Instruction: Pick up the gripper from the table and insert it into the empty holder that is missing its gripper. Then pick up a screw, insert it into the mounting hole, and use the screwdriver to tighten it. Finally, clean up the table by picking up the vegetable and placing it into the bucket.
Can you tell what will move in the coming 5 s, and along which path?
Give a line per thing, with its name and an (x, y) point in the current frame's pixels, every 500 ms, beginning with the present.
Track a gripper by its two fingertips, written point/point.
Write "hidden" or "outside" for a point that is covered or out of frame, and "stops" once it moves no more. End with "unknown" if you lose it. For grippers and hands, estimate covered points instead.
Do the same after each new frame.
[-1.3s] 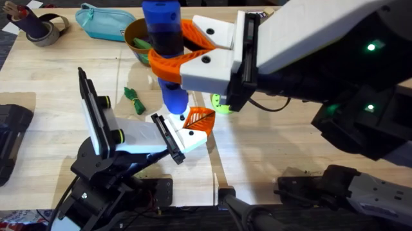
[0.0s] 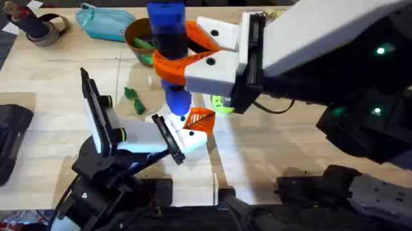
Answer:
blue electric screwdriver: (172, 58) (173, 57) (174, 58) (174, 60) (175, 61) (174, 60) (173, 59) (172, 60) (174, 61) (177, 54) (195, 47)
right gripper: (154, 56)/(162, 33) (155, 56)/(163, 32) (156, 56)/(164, 32) (157, 57)/(165, 34) (157, 58)/(166, 35) (156, 58)/(164, 35) (155, 57)/(163, 34) (155, 57)/(163, 35) (156, 58)/(165, 36) (159, 52)/(169, 28) (176, 44)/(187, 21)

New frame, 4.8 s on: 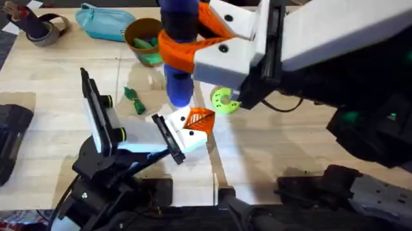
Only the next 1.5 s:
blue electric screwdriver: (179, 42) (219, 55) (258, 68) (282, 76)
right gripper: (160, 40)/(171, 14) (201, 51)/(211, 30) (242, 62)/(251, 47) (267, 69)/(276, 56)

